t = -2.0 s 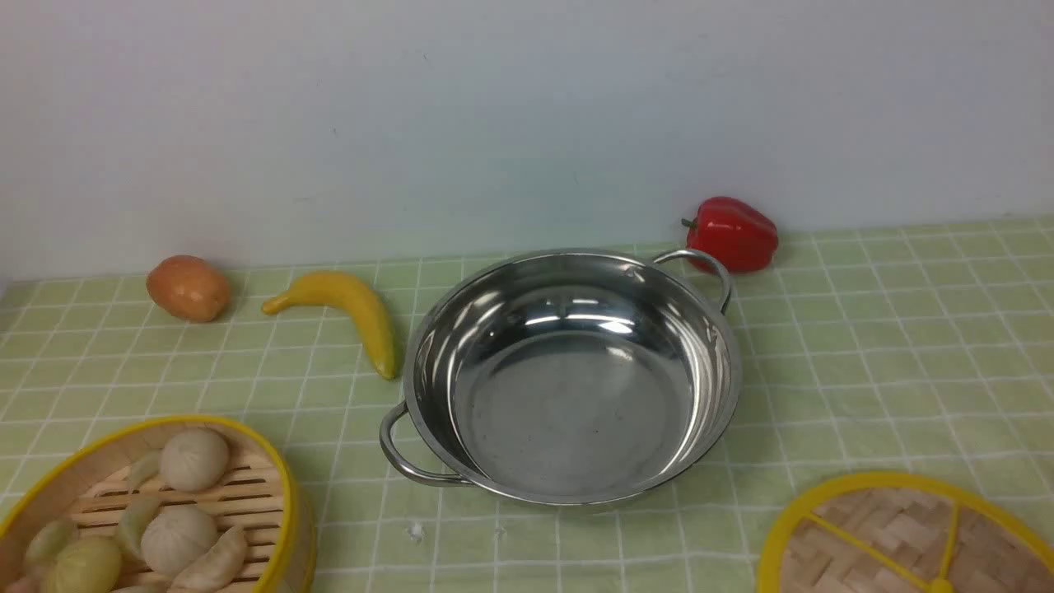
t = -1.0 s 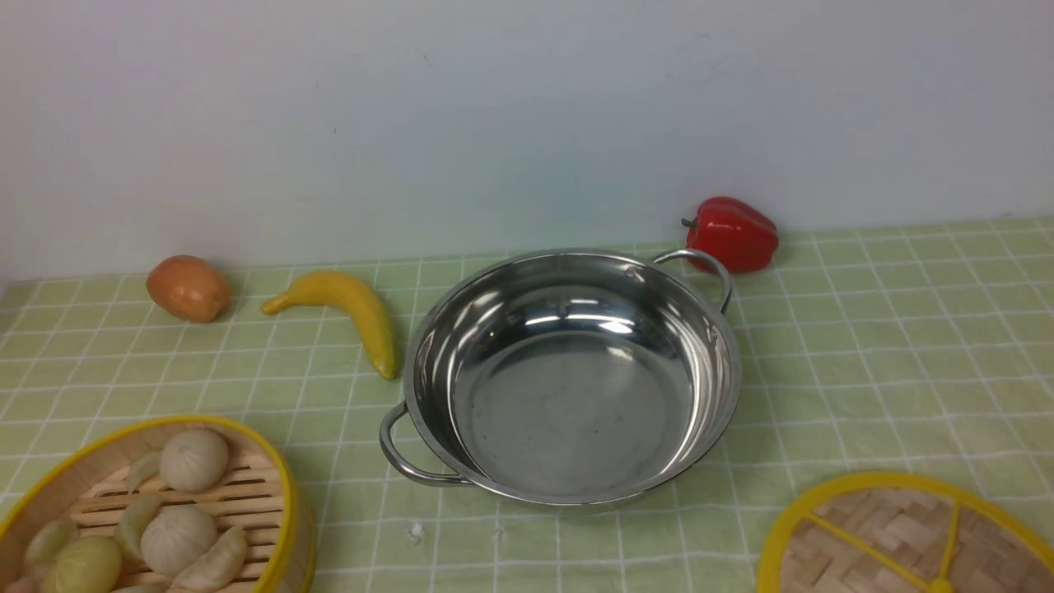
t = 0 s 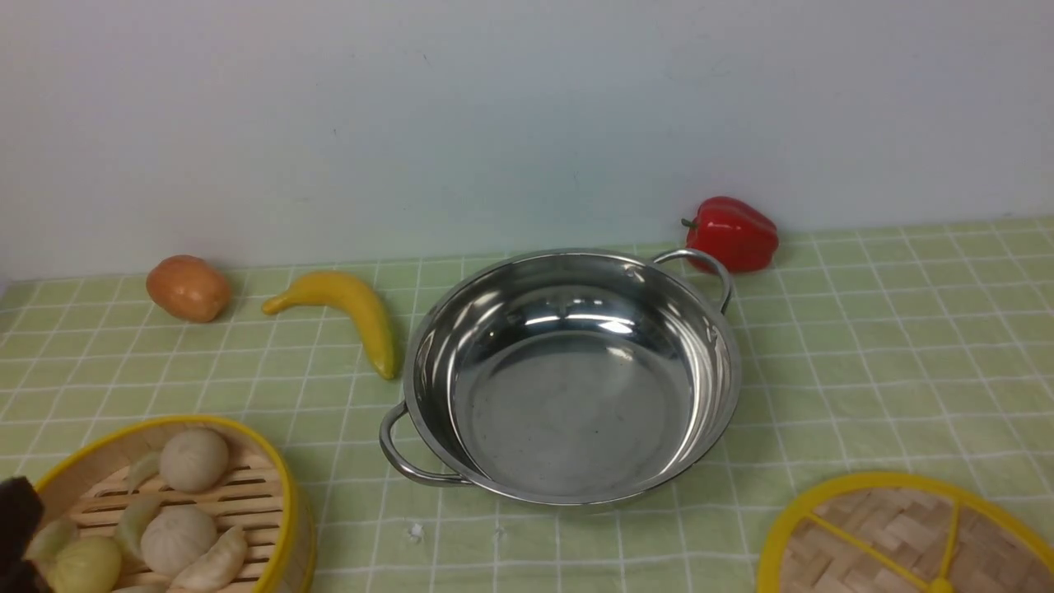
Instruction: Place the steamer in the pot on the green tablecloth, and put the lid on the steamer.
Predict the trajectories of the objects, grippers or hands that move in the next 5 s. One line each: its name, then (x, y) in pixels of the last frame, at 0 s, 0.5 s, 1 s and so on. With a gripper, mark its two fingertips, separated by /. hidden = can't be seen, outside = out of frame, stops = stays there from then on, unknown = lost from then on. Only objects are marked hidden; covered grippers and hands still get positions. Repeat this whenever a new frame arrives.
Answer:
bamboo steamer with dumplings: (145, 540) (145, 540) (145, 540) (145, 540) (140, 527) (208, 422) (400, 265) (560, 323) (567, 359) (570, 371) (570, 371)
robot's left gripper: outside/(25, 495) outside outside outside outside (225, 460)/(227, 462) (458, 387)/(458, 391) (568, 434)/(568, 438) (575, 459)/(575, 465) (565, 376)/(574, 437) (364, 39)/(400, 60)

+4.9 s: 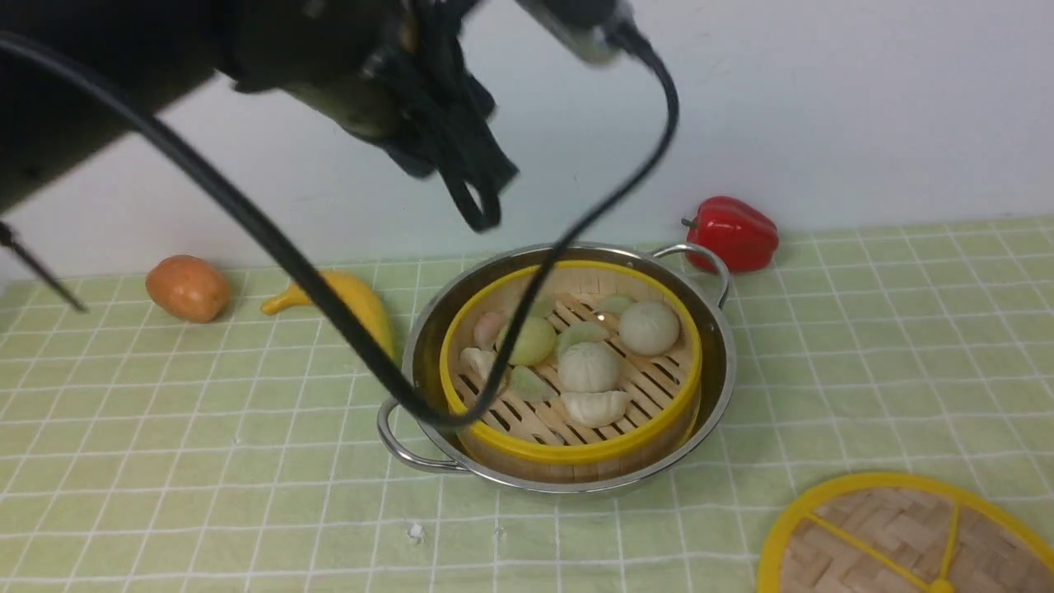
robot's left gripper: (421, 101)/(460, 137) outside (35, 196)/(51, 198) outside outside outside outside outside stops
robot's right gripper: outside outside outside outside outside outside outside outside outside outside (1036, 564)/outside

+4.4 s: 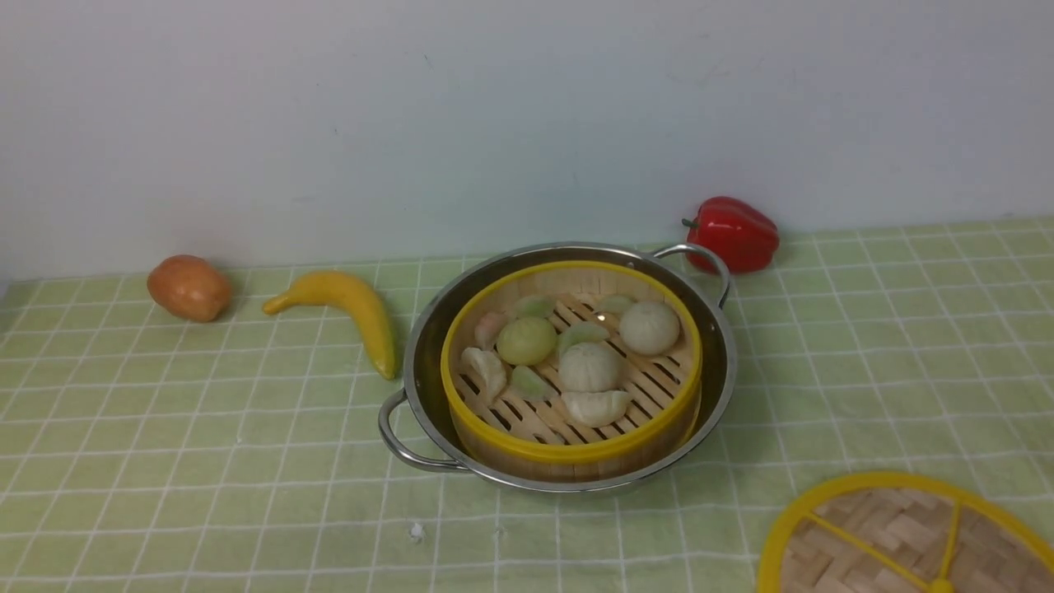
woven lid with yellow rim: (926, 580) (926, 580) (926, 580) (926, 580) (931, 581) (785, 462) (601, 313) (575, 334) (572, 341) (569, 348) (568, 351)
robot's right gripper: outside outside (943, 582)/(975, 569) (923, 591)/(953, 577) outside (888, 385)/(909, 378) (622, 287)/(636, 274) (579, 303)/(592, 290) (562, 315)/(574, 303) (560, 316)/(571, 303) (557, 320)/(564, 304)

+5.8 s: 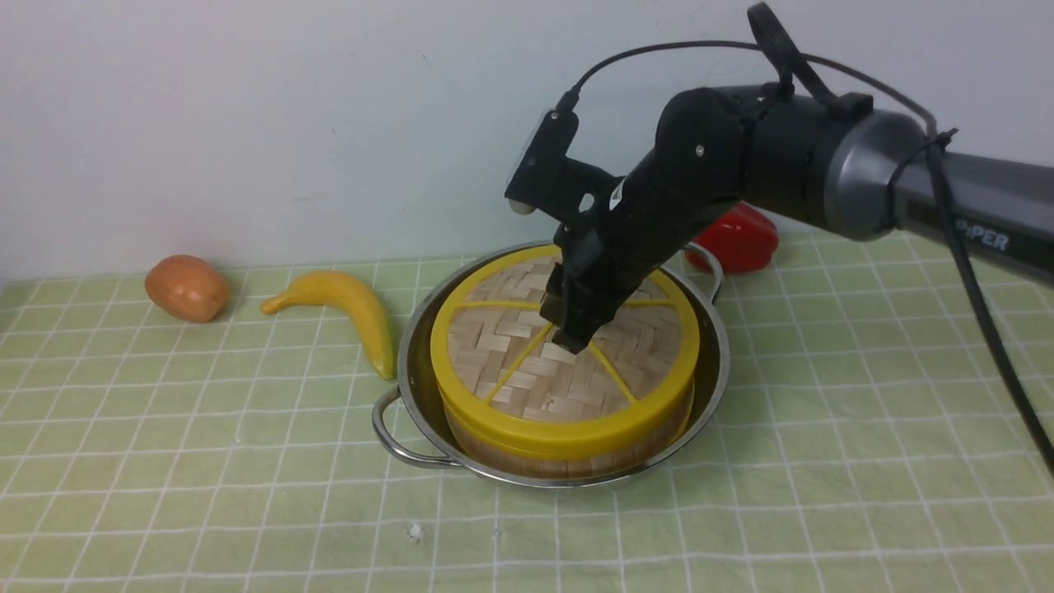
robot's right gripper: (550, 320)/(561, 300) (528, 218)/(570, 162) (559, 90)/(559, 90) (676, 219)/(678, 218) outside outside outside outside stops

